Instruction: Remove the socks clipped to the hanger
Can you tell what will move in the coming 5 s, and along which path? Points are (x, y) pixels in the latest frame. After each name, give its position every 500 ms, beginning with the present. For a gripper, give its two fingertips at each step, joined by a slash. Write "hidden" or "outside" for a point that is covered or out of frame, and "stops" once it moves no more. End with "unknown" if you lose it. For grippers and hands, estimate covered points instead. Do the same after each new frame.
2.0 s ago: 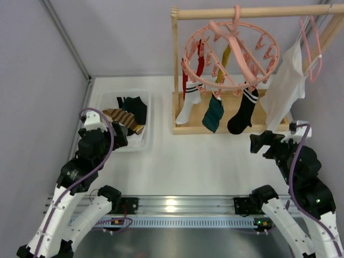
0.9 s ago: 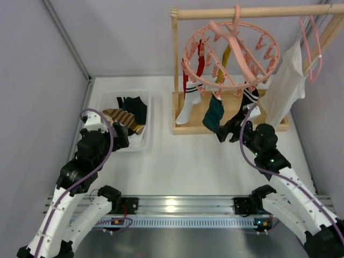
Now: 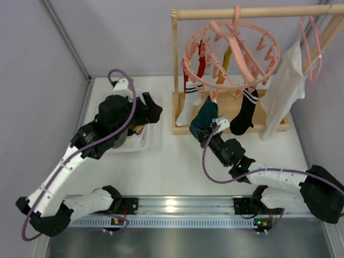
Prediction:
teal sock: (203, 118) (197, 115) hidden hidden hidden (194, 144) (190, 144) (160, 138) (127, 133) (126, 130) (126, 130)
black sock with white stripes: (245, 113) (237, 112) (233, 119) (233, 114) (231, 118) (237, 113) (245, 117) (246, 110) (248, 113) (250, 106) (250, 105)
white sock with black stripes: (190, 102) hidden hidden (186, 86) (187, 86) (185, 89) (189, 101) (190, 100) (195, 102) (193, 103) (195, 105)
red sock: (185, 78) hidden (193, 66) (191, 67) (191, 64) hidden hidden (185, 77) (186, 82) (184, 79) (184, 82)
red sock with white decoration: (202, 60) (208, 55) (219, 57) (208, 56) (216, 53) (207, 55) (206, 61) (201, 59) (201, 61) (198, 60) (196, 62)
yellow sock: (224, 65) (232, 62) (245, 60) (236, 59) (243, 58) (232, 62) (231, 65) (222, 63) (225, 65) (218, 62) (218, 61)
robot's left gripper: (141, 110)/(161, 108) (181, 87)/(206, 93) (187, 85)/(206, 91) (193, 84)/(208, 90) (197, 85)/(202, 87) (193, 86)/(207, 91) (149, 98)/(173, 102) (98, 116)/(122, 110) (79, 134)/(100, 123) (91, 132)/(113, 125) (112, 129)/(133, 127)
robot's right gripper: (196, 126)/(196, 126) (187, 127)/(188, 127) (183, 126)/(183, 126) (180, 127)/(181, 127) (179, 128)/(180, 128) (191, 141)/(192, 141) (200, 146)/(200, 146) (160, 137)/(160, 136) (114, 125)/(126, 115) (157, 129)/(171, 115) (212, 134)/(231, 128)

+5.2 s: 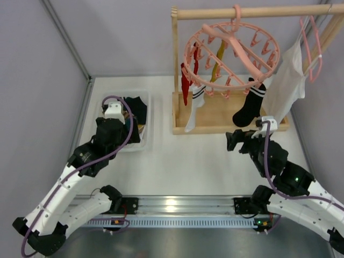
black sock with white stripes: (250, 105) (251, 106) (251, 107) (249, 105) (246, 108) (242, 113) (230, 118) (221, 123) (212, 127) (208, 127) (207, 127)
white sock with black stripes: (196, 106) (195, 106) (196, 107) (195, 106) (195, 107) (196, 106) (187, 94) (186, 85) (189, 80) stops
red sock: (185, 84) (185, 84) (186, 85) (185, 84) (185, 84) (187, 85) (189, 73) (197, 63) (202, 59) stops
red sock with white decoration: (195, 63) (195, 64) (195, 64) (196, 63) (196, 64) (200, 64) (205, 59) (220, 58) (230, 60) (227, 58) (228, 57)
yellow sock: (218, 61) (218, 62) (219, 62) (218, 61) (219, 62) (223, 64) (230, 62) (246, 66) (255, 71) (252, 70) (253, 68)
robot's left gripper: (116, 130)/(137, 129) (121, 131)/(142, 131) (123, 131)/(144, 132) (124, 131)/(144, 133) (123, 128)/(143, 129) (141, 100)/(162, 100) (195, 93)/(221, 101) (211, 92)/(237, 100) (203, 87)/(225, 92) (205, 91)/(223, 95) (206, 92)/(221, 96)
robot's right gripper: (227, 132)/(249, 130) (252, 121)/(275, 126) (240, 116)/(261, 114) (242, 110)/(259, 107) (239, 115)/(240, 115) (229, 119)/(229, 118) (220, 126)/(220, 126) (208, 132)/(209, 132) (202, 134)/(202, 134) (200, 133)/(201, 133) (199, 134)/(199, 133)

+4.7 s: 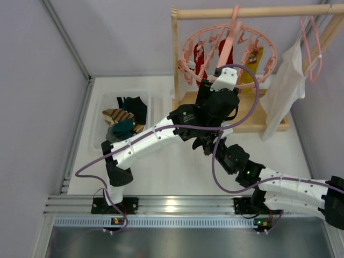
black sock with white stripes: (207, 127) (207, 127) (206, 127) (206, 150) (192, 149) (153, 130) (135, 120) (124, 114) stops
white sock with black stripes: (186, 82) (188, 82) (184, 76) (186, 84) (185, 85) (186, 83) (183, 85) (184, 90) stops
red sock: (199, 62) (203, 59) (198, 55) (199, 63) (196, 71) (197, 62) (192, 63) (193, 70) (193, 67) stops
red sock with white decoration: (226, 57) (231, 56) (223, 52) (223, 59) (218, 67) (220, 56) (218, 57) (218, 61) stops
yellow sock: (251, 69) (255, 68) (248, 66) (249, 68) (246, 76) (244, 64) (242, 65) (243, 65) (242, 64) (242, 64) (241, 69)
robot's left gripper: (206, 93)/(223, 98) (205, 88)/(218, 91) (211, 89)/(216, 90) (202, 95)/(224, 102) (153, 104)/(177, 108) (110, 114)/(135, 111) (92, 122)/(116, 118) (124, 128)/(146, 128) (168, 122)/(186, 129) (172, 104)/(189, 110) (180, 105)/(185, 107)
robot's right gripper: (199, 133)/(199, 133) (198, 134)/(198, 133) (197, 135)/(198, 135) (204, 143)/(204, 143) (190, 145)/(190, 144) (139, 119)/(140, 119) (119, 119)/(127, 109) (165, 129)/(176, 116) (215, 136)/(231, 125) (217, 145)/(231, 132) (215, 148)/(229, 135)

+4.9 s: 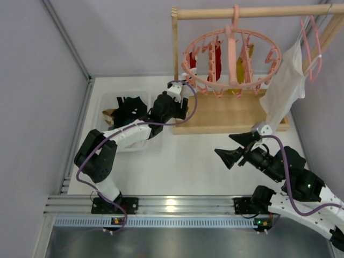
white sock with black stripes: (185, 89) (185, 91) (196, 105) (209, 117) (219, 124) (219, 124) (219, 124) (220, 126) (223, 134) (206, 143) (194, 144)
red sock: (192, 66) (192, 66) (191, 80) (191, 94) (194, 104) (194, 103) (197, 101) (191, 102) (193, 99) (197, 101) (198, 106)
red sock with white decoration: (216, 62) (212, 60) (204, 64) (195, 70) (186, 84) (184, 82) (188, 81) (185, 80) (187, 77) (187, 81) (187, 88)
yellow sock: (241, 69) (239, 65) (229, 64) (216, 63) (198, 65) (196, 63) (202, 62) (198, 62) (202, 59) (200, 61) (194, 68)
robot's left gripper: (176, 104)/(188, 108) (185, 107)/(185, 107) (200, 124)/(200, 124) (213, 140)/(213, 140) (220, 146)/(220, 146) (221, 146)/(221, 146) (223, 147)/(223, 147) (223, 148)/(223, 148) (223, 148)/(223, 148) (211, 150)/(211, 150) (197, 141)/(197, 141)
robot's right gripper: (216, 148)/(229, 135) (216, 148)/(228, 135) (226, 141)/(241, 129) (245, 117)/(266, 110) (214, 103)/(232, 97) (222, 97)/(238, 93) (217, 98)/(231, 93) (212, 98)/(226, 93) (218, 93)/(222, 92) (218, 95)/(224, 93) (211, 106)/(234, 99)

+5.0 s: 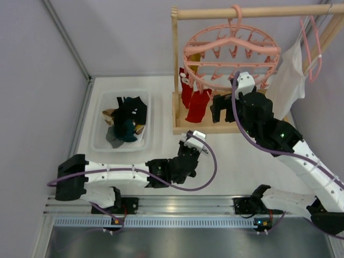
white sock with black stripes: (193, 144) (149, 125) (127, 124) hidden (114, 136) stops
red sock: (198, 106) (202, 103) (196, 105) (195, 99) (191, 99) (191, 97) (190, 96) (192, 99) (204, 106) (230, 116) (233, 125)
red sock with white decoration: (187, 88) (188, 85) (186, 85) (187, 81) (186, 79) (189, 75) (190, 75) (190, 73) (189, 83) (197, 104) (202, 110)
yellow sock: (193, 68) (196, 67) (196, 65) (201, 63) (204, 62) (206, 61) (210, 62) (210, 63) (204, 68) (187, 80) (186, 92)
robot's left gripper: (196, 140)/(196, 140) (144, 122)/(144, 122) (113, 118)/(123, 112) (134, 112)/(152, 108) (163, 114)/(178, 119) (180, 103)/(192, 111) (185, 99)/(196, 108) (194, 106)/(194, 106) (205, 119)/(205, 119) (229, 130)/(229, 130) (232, 131)/(232, 131)
robot's right gripper: (212, 107)/(234, 100) (224, 122)/(246, 115) (226, 126)/(247, 120) (230, 131)/(251, 125) (230, 140)/(248, 130) (226, 150)/(241, 134) (222, 151)/(236, 135) (219, 151)/(233, 135) (235, 139)/(251, 128) (257, 114)/(279, 110) (232, 101)/(249, 97)

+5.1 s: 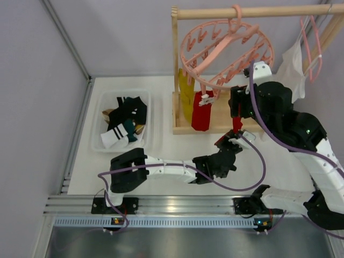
red sock: (233, 126) (232, 126) (230, 129) (229, 135) hidden hidden (122, 114) (119, 113) (116, 111) stops
red sock with white decoration: (202, 111) (197, 103) (197, 105) (197, 105) (198, 107) (200, 108) (198, 110) (203, 109) (202, 108) (201, 109) (206, 108)
yellow sock: (187, 94) (187, 78) (186, 81) (185, 84) (185, 87) (185, 91) (185, 90) (185, 89) stops
robot's left gripper: (232, 131)/(232, 131) (233, 132)/(233, 132) (233, 131)/(233, 131) (234, 132)/(234, 132) (200, 133)/(200, 133) (158, 114)/(158, 114) (118, 94)/(121, 93) (127, 101)/(145, 95) (169, 106)/(182, 113) (187, 101)/(196, 111) (205, 112)/(207, 115)
robot's right gripper: (230, 101)/(247, 96) (225, 97)/(238, 93) (225, 96)/(237, 93) (229, 93)/(233, 91) (228, 97)/(244, 93) (232, 109)/(258, 102) (239, 116)/(264, 109) (242, 119)/(267, 113) (246, 123)/(271, 117) (242, 125)/(266, 118) (232, 128)/(254, 120)

